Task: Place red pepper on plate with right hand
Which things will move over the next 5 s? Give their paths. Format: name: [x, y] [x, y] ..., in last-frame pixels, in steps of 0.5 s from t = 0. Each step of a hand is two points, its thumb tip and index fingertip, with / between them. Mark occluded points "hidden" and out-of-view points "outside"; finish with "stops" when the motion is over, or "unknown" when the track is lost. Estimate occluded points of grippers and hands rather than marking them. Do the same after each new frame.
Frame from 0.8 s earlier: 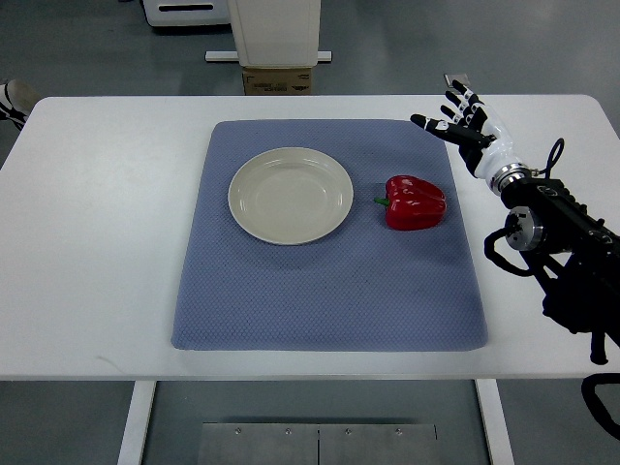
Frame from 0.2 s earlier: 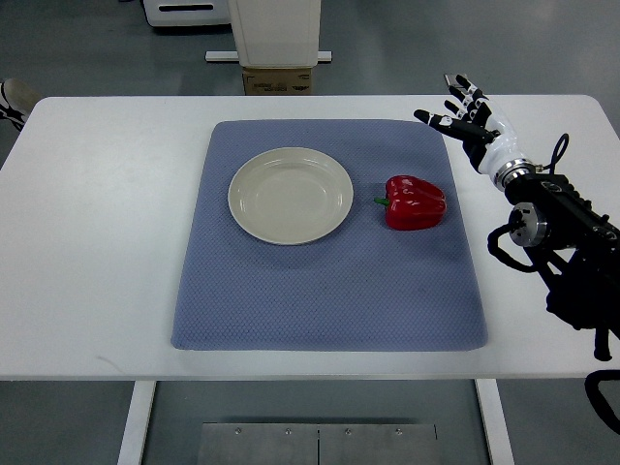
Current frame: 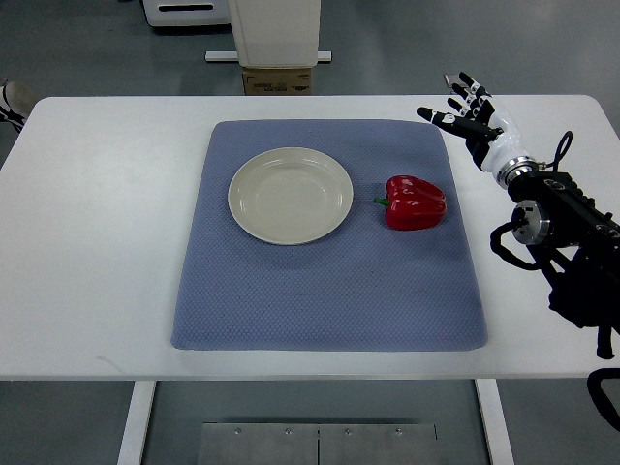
five-fingered robot hand: [418, 110]/[461, 74] [421, 108]/[463, 71] [427, 108]/[470, 70] [433, 108]/[476, 69] [421, 112]/[458, 60] [407, 126]/[432, 61] [396, 170]/[397, 99] [384, 215]/[362, 138] [395, 228]/[370, 151] [408, 235]/[382, 162] [412, 231]/[388, 170]

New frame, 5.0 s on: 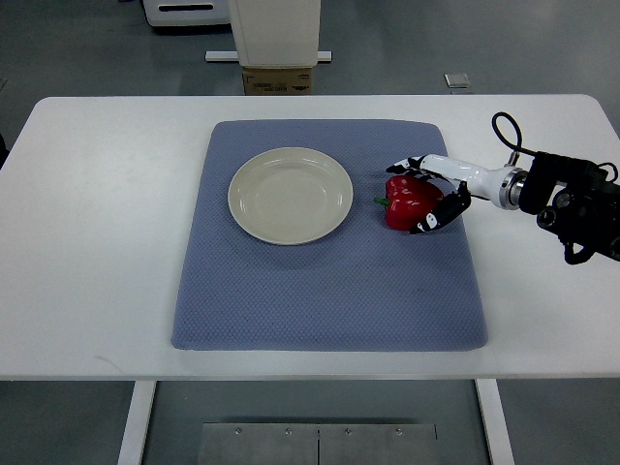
red bell pepper: [414, 202] [413, 202] [412, 176] [356, 176] [300, 177] [292, 186] [288, 192] [297, 191] [301, 196] stops
five-fingered robot hand: [412, 232]/[387, 170] [410, 225]/[389, 175] [408, 199]/[391, 148] [353, 200]/[336, 148] [299, 201]/[279, 147] [288, 207]/[276, 155] [283, 211]/[277, 160] [290, 207]/[288, 153] [289, 203]/[288, 131] [282, 165]/[294, 90] [334, 126]/[363, 70]

